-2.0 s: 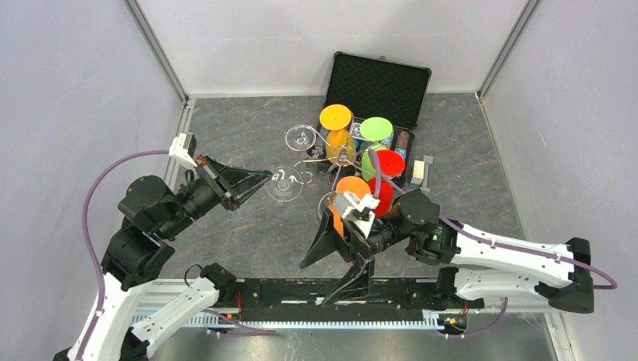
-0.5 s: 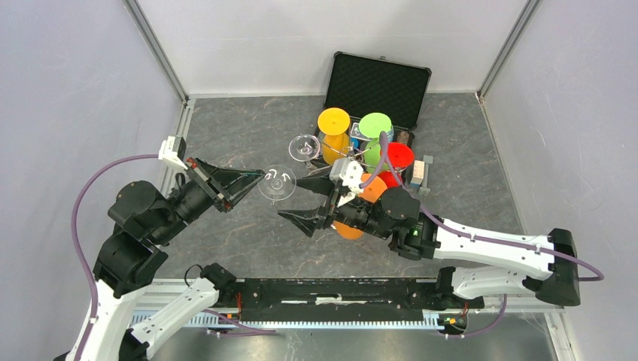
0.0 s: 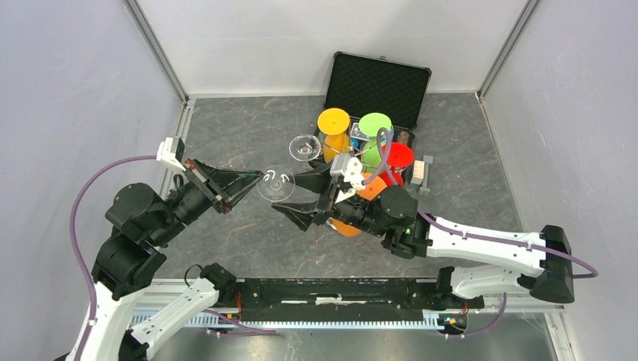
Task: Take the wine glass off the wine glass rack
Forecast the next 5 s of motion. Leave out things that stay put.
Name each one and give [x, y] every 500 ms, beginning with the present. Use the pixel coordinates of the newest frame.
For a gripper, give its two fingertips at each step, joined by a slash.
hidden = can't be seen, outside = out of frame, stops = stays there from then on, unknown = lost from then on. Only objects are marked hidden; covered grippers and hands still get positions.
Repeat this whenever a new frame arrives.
clear wine glass: [277, 187] [275, 189] [269, 194] [283, 184] [301, 167] [297, 148] [306, 146] [304, 148] [305, 149] [307, 150] [301, 144]
robot's left gripper: [264, 170]/[264, 170] [262, 171]/[262, 171] [259, 172]/[259, 172] [254, 176]/[253, 162] [245, 179]/[245, 172] [255, 171]/[256, 167] [271, 169]/[272, 167] [281, 171]/[279, 171] [280, 170]/[280, 170] [281, 168]/[281, 168] [278, 163]/[278, 163]
robot's right gripper: [272, 203]/[283, 178] [265, 204]/[270, 190] [264, 194]/[264, 194] [280, 180]/[280, 180] [311, 142]/[311, 142] [307, 130]/[307, 130] [335, 128]/[335, 128] [327, 128]/[327, 128] [334, 129]/[334, 129] stops

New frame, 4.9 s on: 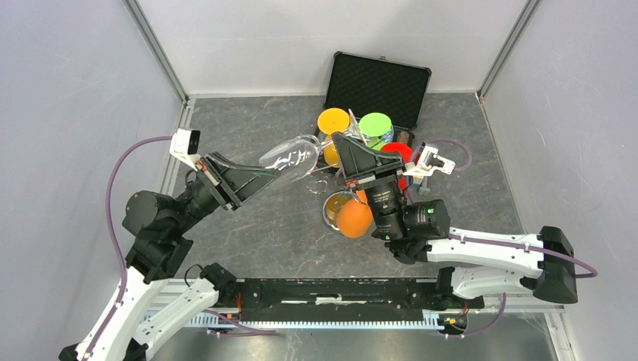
clear wine glass: [310, 150] [267, 122] [240, 115] hidden [236, 164] [236, 154] stops
robot's left gripper: [280, 167]/[280, 167] [256, 138]/[256, 138] [240, 116]/[240, 116] [255, 145]/[255, 145] [242, 153]/[242, 153] [237, 142]/[241, 141] [224, 127]/[248, 119] [230, 112]/[256, 108] [240, 123]/[263, 120] [240, 127]/[263, 124] [242, 135]/[265, 133]
robot's right gripper: [337, 130]/[337, 130] [323, 128]/[332, 123] [301, 130]/[319, 115] [336, 143]/[368, 119] [393, 148]/[429, 134] [393, 156]/[428, 141] [375, 165]/[407, 145] [377, 165]/[409, 149] [368, 154]/[399, 149] [386, 118]/[412, 120] [391, 145]/[412, 149]

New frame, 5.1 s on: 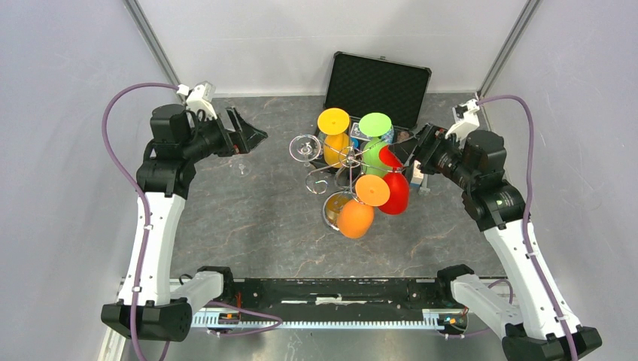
red wine glass: [395, 179] [394, 178] [398, 175] [406, 168] [399, 176] [389, 173] [389, 161] [396, 151] [427, 122] [407, 96] [382, 94]
robot's left gripper: [242, 136]/[265, 134] [237, 137]/[261, 133] [238, 140]/[261, 136] [238, 142]/[262, 138] [237, 142]/[261, 138] [238, 142]/[262, 138] [238, 140]/[261, 136] [229, 134]/[254, 129] [232, 124]/[256, 121] [266, 100]/[274, 102] [322, 82]/[324, 76]
robot's right gripper: [391, 146]/[411, 150] [396, 140]/[407, 145] [402, 146]/[404, 147] [407, 144]/[407, 144] [405, 150]/[405, 150] [394, 150]/[394, 150] [391, 138]/[391, 138] [401, 127]/[401, 127] [436, 105]/[436, 105] [434, 82]/[434, 82] [395, 80]/[395, 80]

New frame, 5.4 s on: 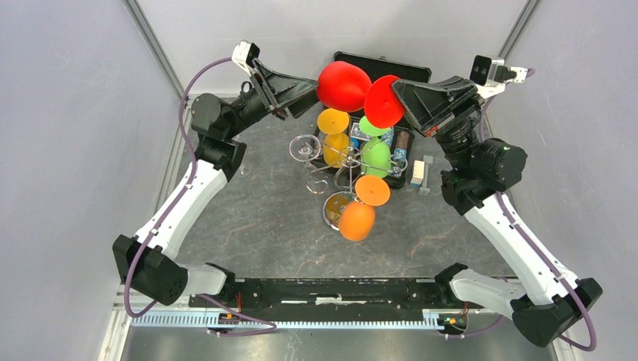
red wine glass: [359, 93] [357, 96] [357, 107] [355, 109] [351, 105] [341, 92] [331, 79] [273, 81] [272, 126] [271, 137] [269, 146]
robot's left gripper: [325, 91]/[318, 82] [322, 98]/[310, 92] [319, 106]/[311, 104] [321, 114]/[314, 114] [320, 118]/[314, 118] [321, 116]/[321, 116] [303, 84]/[303, 84] [267, 87]/[267, 87] [282, 130]/[282, 130] [280, 150]/[280, 150] [276, 150]/[278, 151]
robot's right gripper: [394, 79]/[394, 79] [400, 79]/[400, 79] [405, 85]/[405, 85] [400, 84]/[400, 84] [400, 84]/[400, 84] [400, 82]/[393, 84] [383, 79]/[377, 86] [418, 86]/[434, 86] [419, 96]/[443, 97] [424, 101]/[449, 101] [428, 104]/[453, 105]

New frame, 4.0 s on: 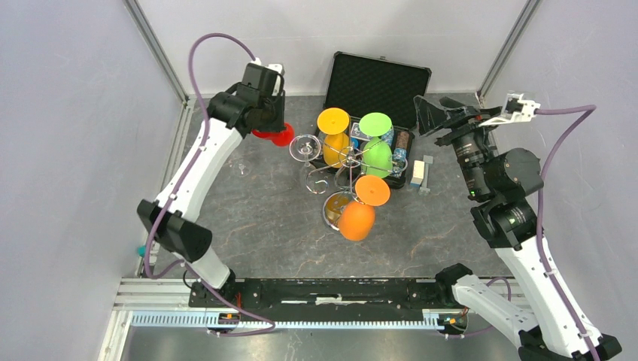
red wine glass: [272, 130] [271, 138] [269, 146] [267, 154] stops
green wine glass: [376, 144] [376, 144] [376, 144] [376, 144] [376, 144] [376, 144] [387, 135] [386, 137] [387, 127] [389, 129] [378, 135]
robot's left gripper: [281, 127]/[281, 127] [280, 149]/[280, 149] [277, 150]/[278, 150] [265, 137]/[286, 137] [248, 114]/[278, 111] [244, 122]/[274, 118] [239, 122]/[269, 117] stops
robot's right gripper: [420, 95]/[444, 96] [424, 101]/[448, 101] [427, 104]/[452, 104] [415, 106]/[440, 105] [388, 109]/[410, 109] [381, 114]/[391, 116] [376, 114]/[382, 115] [374, 120]/[379, 122] [386, 120]/[386, 120] [392, 115]/[392, 115] [388, 122]/[388, 122]

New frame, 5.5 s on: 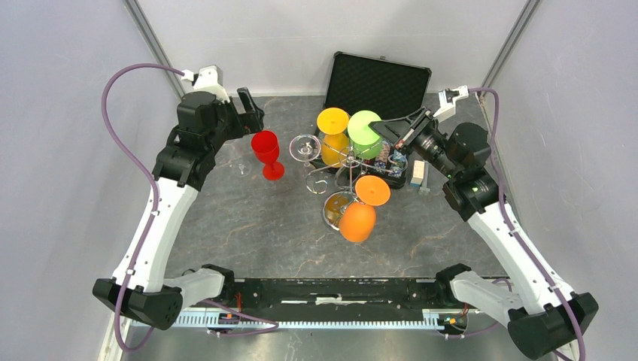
green wine glass: [365, 135] [373, 110] [380, 86] [367, 94] [357, 104] [357, 107] [356, 112] [351, 113] [283, 87] hidden hidden
robot's left gripper: [231, 118]/[261, 112] [229, 116]/[258, 110] [268, 106]/[288, 101] [308, 93]/[309, 83] [321, 96]/[318, 89] [324, 96]/[324, 96] [327, 105]/[324, 103] [326, 111]/[326, 111] [277, 103]/[277, 103] [212, 123]/[212, 123] [226, 171]/[226, 171]
robot's right gripper: [373, 123]/[373, 123] [375, 106]/[375, 106] [390, 90]/[390, 90] [391, 104]/[391, 104] [389, 106]/[389, 106] [398, 109]/[398, 109] [398, 110]/[398, 110] [397, 109]/[392, 109] [385, 111]/[376, 110] [402, 107]/[410, 102] [407, 113]/[426, 111]

